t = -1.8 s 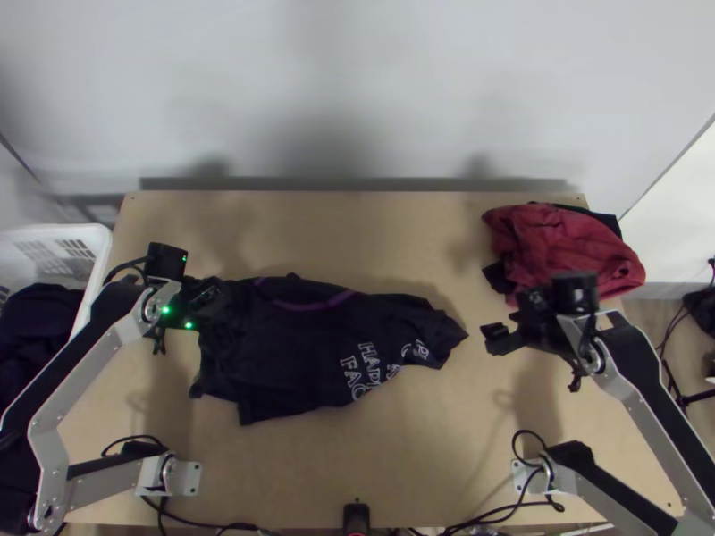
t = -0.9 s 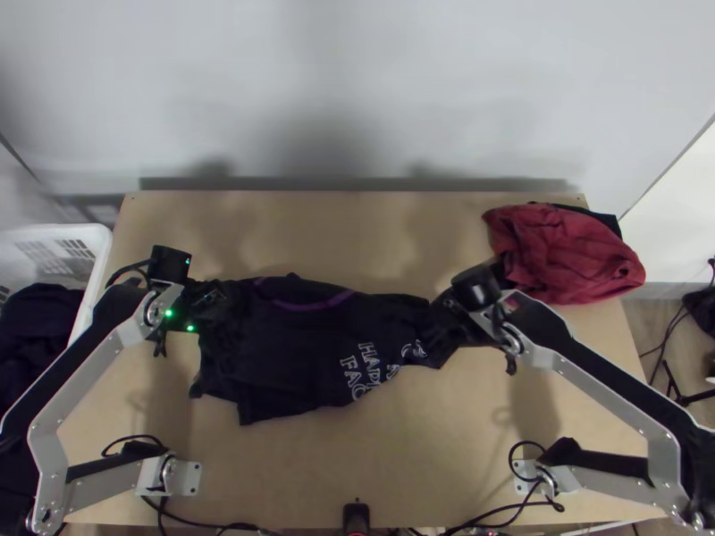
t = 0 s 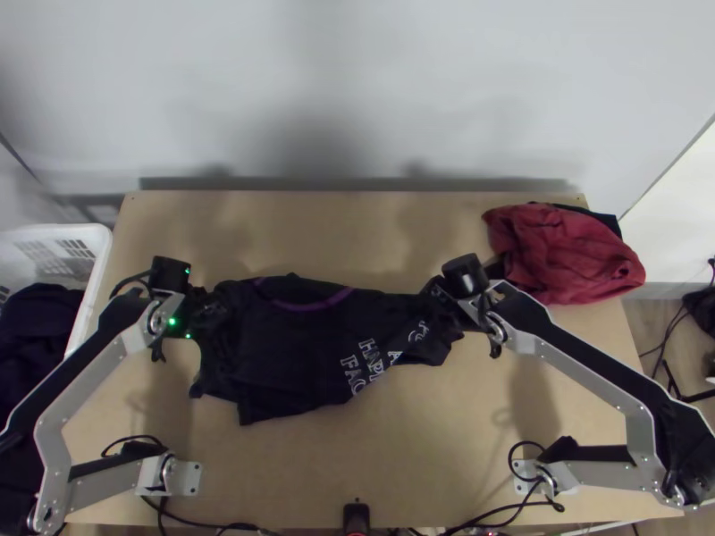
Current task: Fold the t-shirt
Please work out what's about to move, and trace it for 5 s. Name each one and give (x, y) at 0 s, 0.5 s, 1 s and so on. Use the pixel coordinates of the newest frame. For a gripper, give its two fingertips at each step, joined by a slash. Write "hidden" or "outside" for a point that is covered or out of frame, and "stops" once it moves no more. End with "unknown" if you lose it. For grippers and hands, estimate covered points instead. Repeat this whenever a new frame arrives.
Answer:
black printed t-shirt: (312, 343) (312, 343) (311, 341) (302, 324) (279, 310) (273, 314) (284, 333) (283, 334) (283, 334) (283, 334) (286, 328)
robot's left gripper: (221, 313)/(234, 347) (232, 317)/(240, 347) (225, 323)/(225, 323) (185, 285)/(185, 285) (163, 225)/(163, 225) (170, 218)/(170, 218) (211, 299)/(211, 299) (199, 305)/(199, 305) (195, 307)/(195, 307) (195, 308)/(195, 308) (190, 304)/(190, 304)
robot's right gripper: (419, 314)/(420, 313) (419, 314)/(420, 313) (420, 310)/(421, 309) (446, 287)/(446, 286) (442, 337)/(443, 336) (441, 375)/(455, 353) (406, 377)/(424, 351) (344, 366)/(360, 340) (326, 351)/(339, 327) (331, 342)/(334, 337) (349, 318)/(349, 318)

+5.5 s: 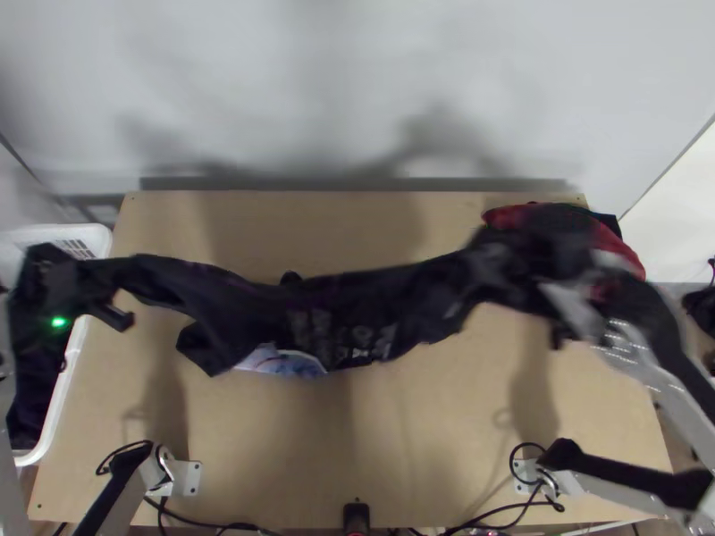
black printed t-shirt: (296, 313) (312, 321) (325, 329) (336, 337) (329, 324) (308, 296) (304, 268) (309, 263) (302, 279) stops
robot's left gripper: (137, 260)/(137, 260) (85, 256)/(85, 256) (69, 273)/(69, 273) (68, 290)/(68, 290) (84, 287)/(84, 287) (77, 242)/(77, 242) (165, 209)/(165, 209) (194, 211)/(194, 211) (186, 206)/(213, 215) (191, 210)/(223, 231) (201, 300)/(216, 338)
robot's right gripper: (425, 263)/(425, 263) (528, 274)/(528, 274) (591, 274)/(591, 274) (636, 281)/(636, 281) (607, 267)/(607, 267) (558, 218)/(558, 218) (454, 184)/(454, 184) (439, 167)/(439, 167) (423, 182)/(443, 177) (416, 223)/(445, 210) (416, 322)/(440, 295)

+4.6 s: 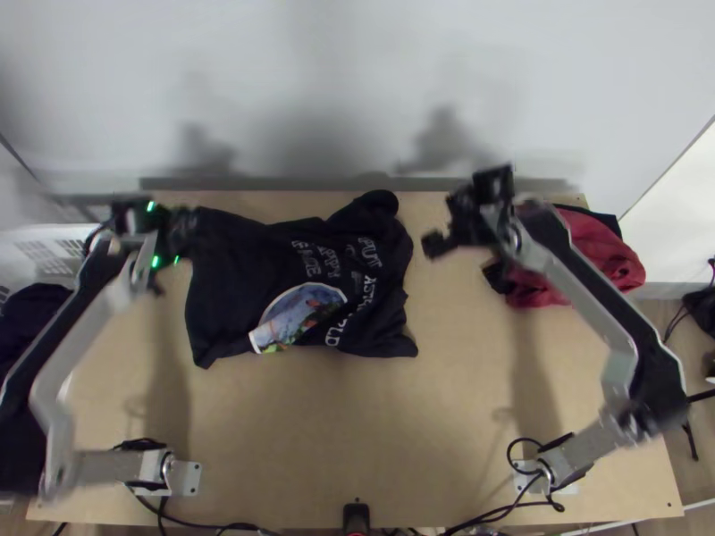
black printed t-shirt: (301, 283) (301, 283) (301, 283) (301, 283) (300, 283) (299, 282) (298, 281) (297, 280) (321, 283) (318, 316) (323, 324)
robot's left gripper: (192, 223)/(222, 251) (203, 313)/(214, 351) (209, 334)/(212, 371) (215, 337)/(214, 373) (211, 339)/(208, 373) (212, 337)/(211, 363) (210, 350)/(210, 353) (200, 343)/(200, 343) (171, 319)/(171, 319) (137, 276)/(137, 276) (109, 253)/(109, 253)
robot's right gripper: (416, 247)/(444, 230) (417, 331)/(440, 302) (408, 361)/(424, 330) (397, 374)/(410, 343) (386, 372)/(397, 345) (376, 365)/(382, 349) (381, 349)/(381, 348) (392, 340)/(392, 340) (439, 330)/(439, 330) (520, 319)/(521, 318) (618, 266)/(619, 265)

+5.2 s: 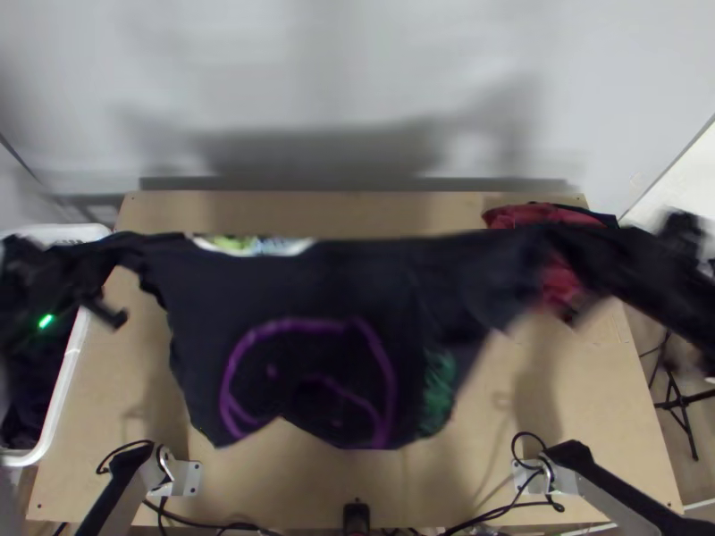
black printed t-shirt: (330, 318) (313, 300) (312, 299) (312, 298) (312, 310) (312, 315) stops
robot's left gripper: (129, 240)/(129, 240) (168, 246)/(168, 246) (183, 237)/(183, 237) (197, 244)/(197, 244) (191, 272)/(191, 272) (196, 295)/(196, 295) (199, 301)/(204, 308) (195, 299)/(212, 322) (171, 275)/(192, 304) (200, 369)/(205, 410) (205, 378)/(211, 417)
robot's right gripper: (537, 219)/(537, 218) (454, 202)/(454, 202) (436, 187)/(436, 186) (424, 197)/(424, 197) (424, 237)/(425, 236) (431, 264)/(432, 263) (430, 284)/(434, 282) (422, 300)/(438, 287) (422, 310)/(449, 287) (424, 363)/(448, 335) (424, 381)/(445, 352)

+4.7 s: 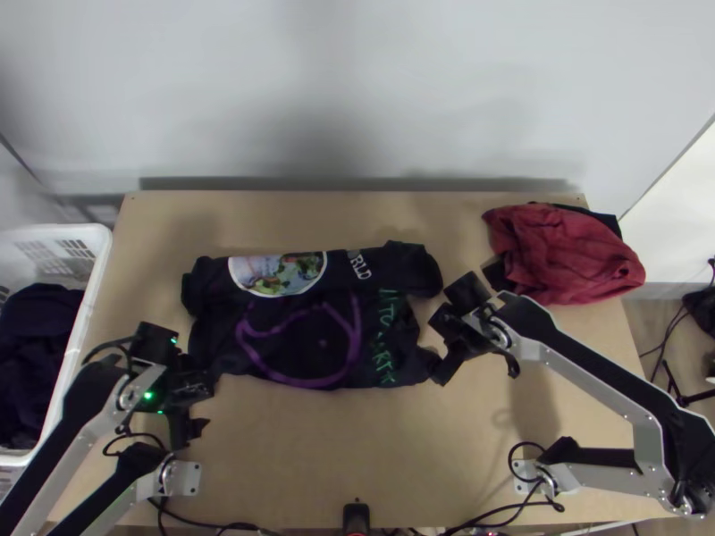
black printed t-shirt: (312, 316) (312, 316) (312, 316) (312, 316) (313, 317) (320, 324) (327, 332) (332, 331) (332, 320) stops
robot's left gripper: (204, 383)/(208, 425) (204, 372)/(212, 410) (200, 366)/(209, 396) (206, 372)/(209, 381) (203, 378)/(203, 378) (191, 376)/(191, 376) (197, 401)/(197, 401) (204, 336)/(204, 336) (195, 338)/(195, 338) (213, 339)/(213, 339) (209, 335)/(209, 335)
robot's right gripper: (423, 373)/(446, 343) (423, 386)/(443, 356) (418, 377)/(426, 364) (422, 375)/(422, 375) (438, 372)/(438, 372) (462, 390)/(462, 390) (473, 399)/(473, 399) (461, 342)/(461, 342) (471, 312)/(471, 312) (452, 310)/(452, 310) (458, 315)/(458, 315)

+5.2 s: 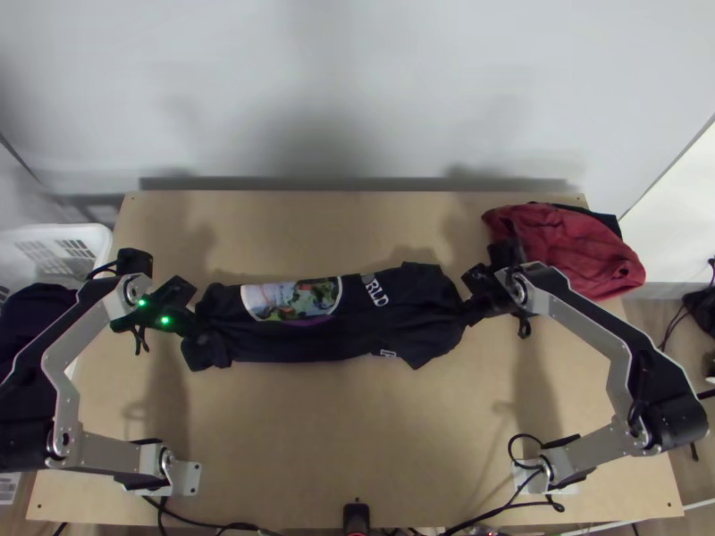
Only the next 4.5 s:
robot's left gripper: (206, 329)/(209, 331) (192, 313)/(217, 331) (172, 299)/(201, 322) (171, 307)/(196, 344) (220, 322)/(228, 359) (247, 349)/(246, 386) (251, 346)/(250, 381) (249, 333)/(249, 367) (247, 324)/(248, 358) (246, 319)/(248, 353)
robot's right gripper: (456, 314)/(462, 310) (455, 309)/(481, 294) (460, 313)/(489, 295) (428, 322)/(440, 310) (371, 318)/(371, 318) (346, 324)/(346, 324) (347, 328)/(347, 328) stops

